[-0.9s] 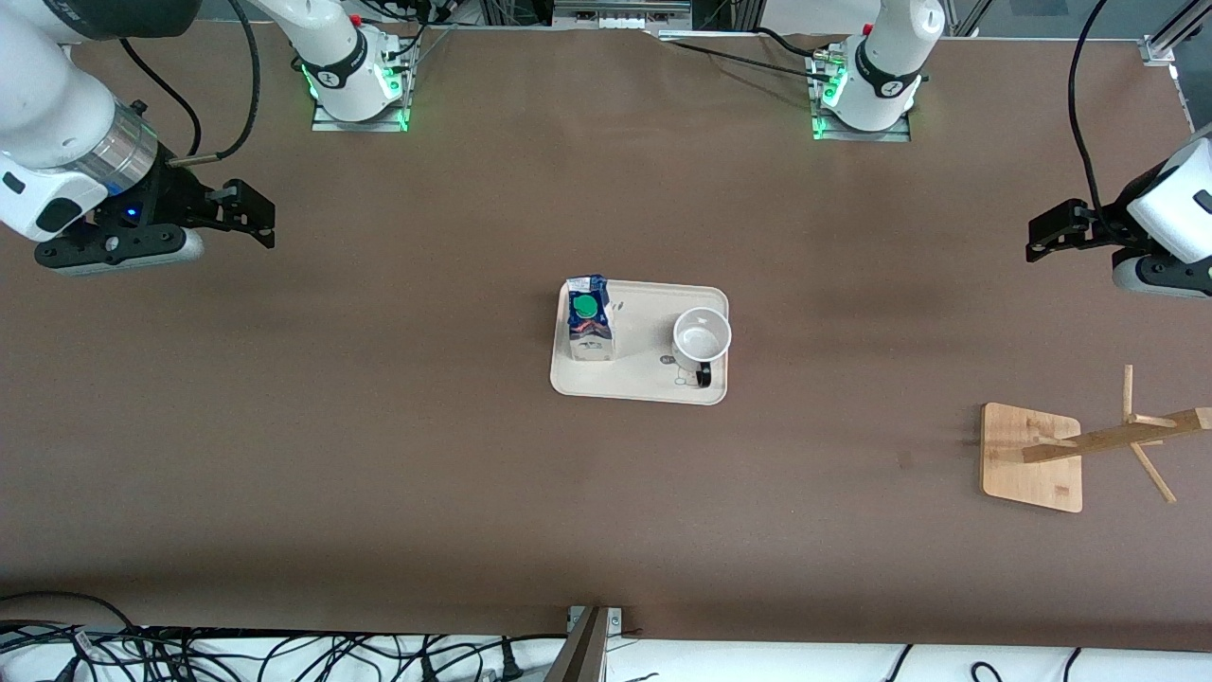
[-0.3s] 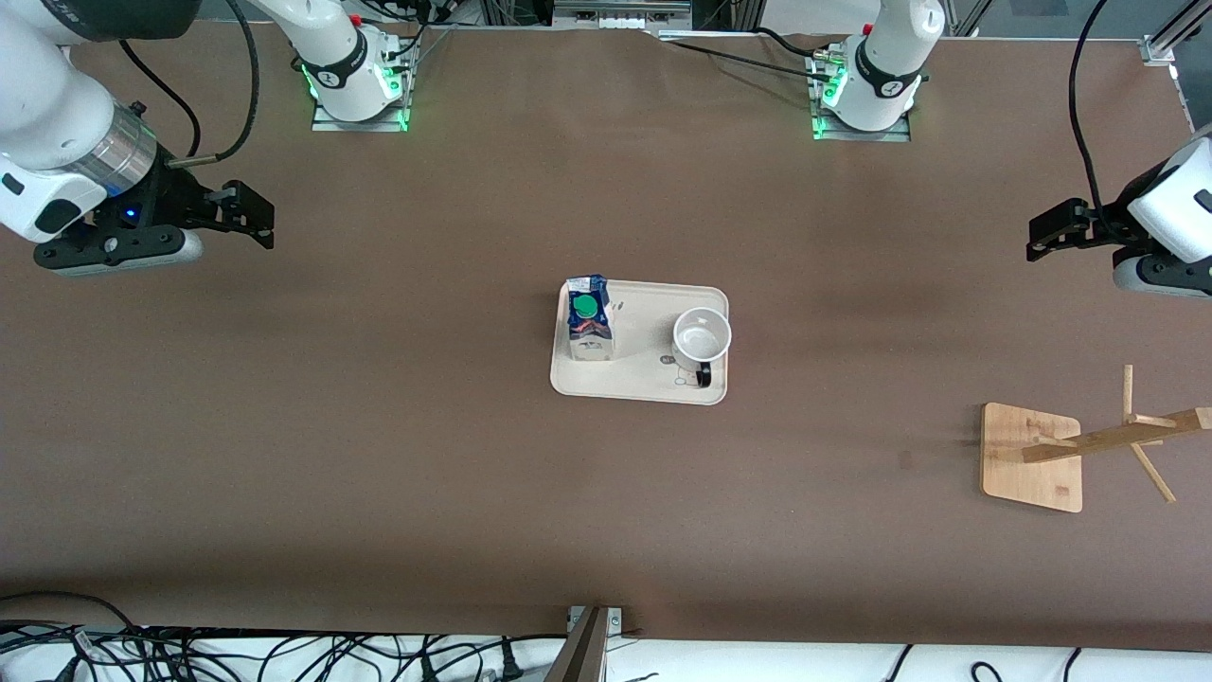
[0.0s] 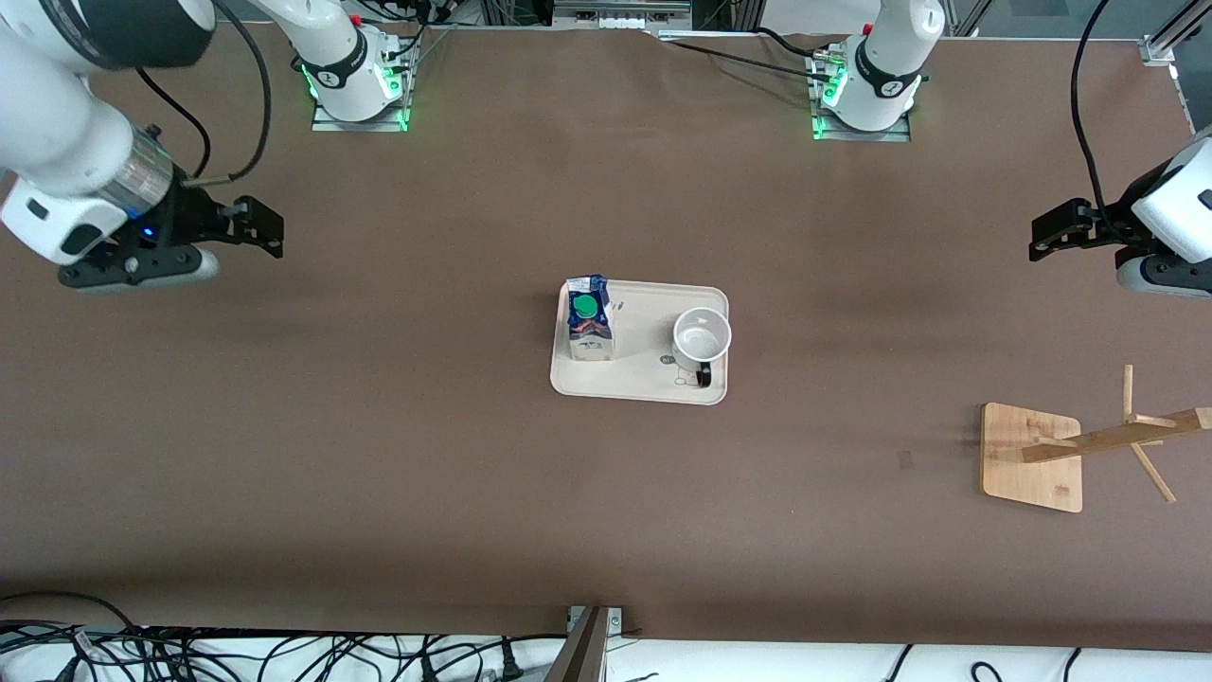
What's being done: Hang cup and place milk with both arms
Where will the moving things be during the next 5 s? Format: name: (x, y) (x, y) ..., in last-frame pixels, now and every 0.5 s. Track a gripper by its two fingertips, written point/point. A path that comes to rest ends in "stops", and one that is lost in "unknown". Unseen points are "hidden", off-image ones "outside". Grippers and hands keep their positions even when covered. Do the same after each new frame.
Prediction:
blue and white milk carton: (589, 318) (589, 318) (589, 318) (589, 318) (589, 318) (585, 320) (563, 331) (475, 350) (377, 356) (319, 348) (326, 349)
robot's left gripper: (1035, 253)/(1115, 261) (1034, 252)/(1114, 260) (1034, 252)/(1114, 260) (1034, 252)/(1114, 260) (1030, 256)/(1109, 264) (1017, 262)/(1094, 271) (1015, 268)/(1092, 277) (1014, 280)/(1091, 287) (941, 259)/(1013, 265) (782, 322)/(846, 317) (682, 339)/(739, 321)
robot's right gripper: (203, 262)/(276, 252) (239, 282)/(306, 270) (422, 286)/(485, 282) (552, 295)/(610, 297) (558, 293)/(615, 298) (572, 299)/(605, 302) (573, 309)/(590, 311) (481, 325)/(497, 324) (329, 341)/(342, 338) (296, 333)/(307, 330) (306, 339)/(317, 337)

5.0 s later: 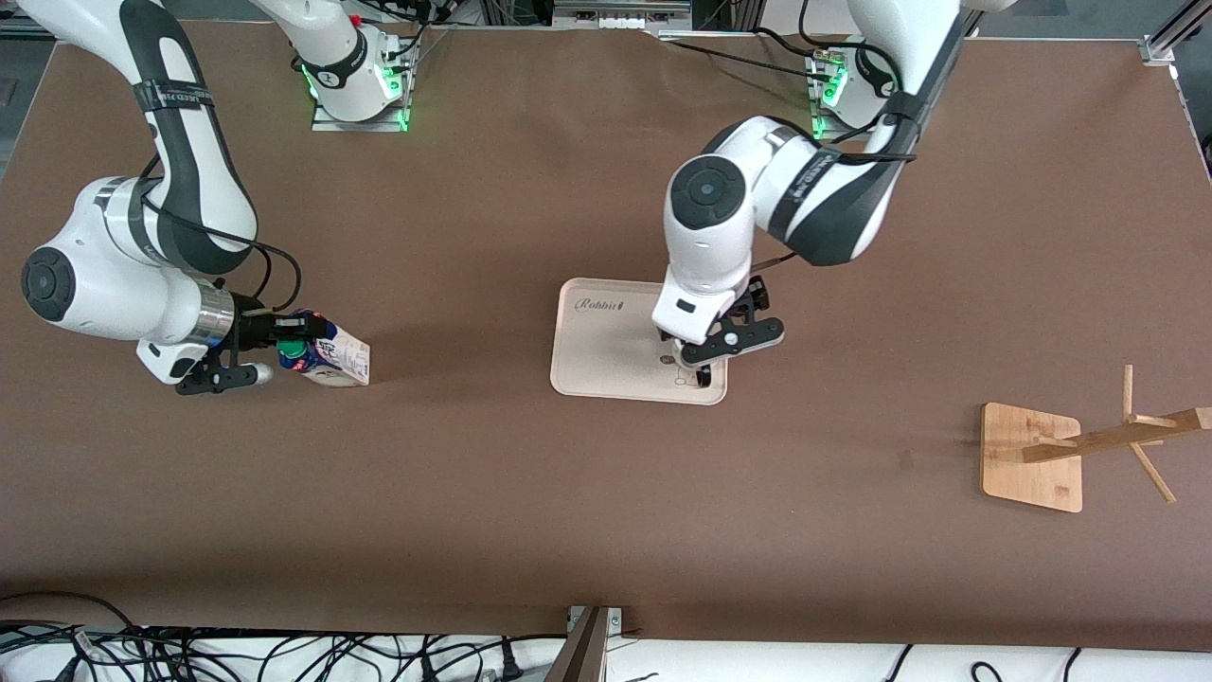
white smiley mug: (701, 341) (701, 341) (701, 341) (699, 337) (753, 344) (839, 357) (982, 388) (1064, 399) (1095, 391) (1118, 431) (1118, 451)
robot's left gripper: (685, 338)/(742, 320) (652, 354)/(706, 343) (645, 343)/(694, 334) (665, 341)/(680, 339) (672, 346)/(676, 345) (797, 361)/(802, 360) (978, 386)/(984, 386) (1062, 389)/(1067, 389) (1080, 378)/(1085, 378) (1104, 368)/(1122, 369) (1079, 362)/(1149, 366)
robot's right gripper: (306, 339)/(317, 337) (307, 338)/(323, 335) (284, 340)/(331, 334) (242, 337)/(299, 330) (174, 262)/(246, 253) (141, 241)/(217, 233) (134, 245)/(210, 239) (128, 255)/(205, 248) stops

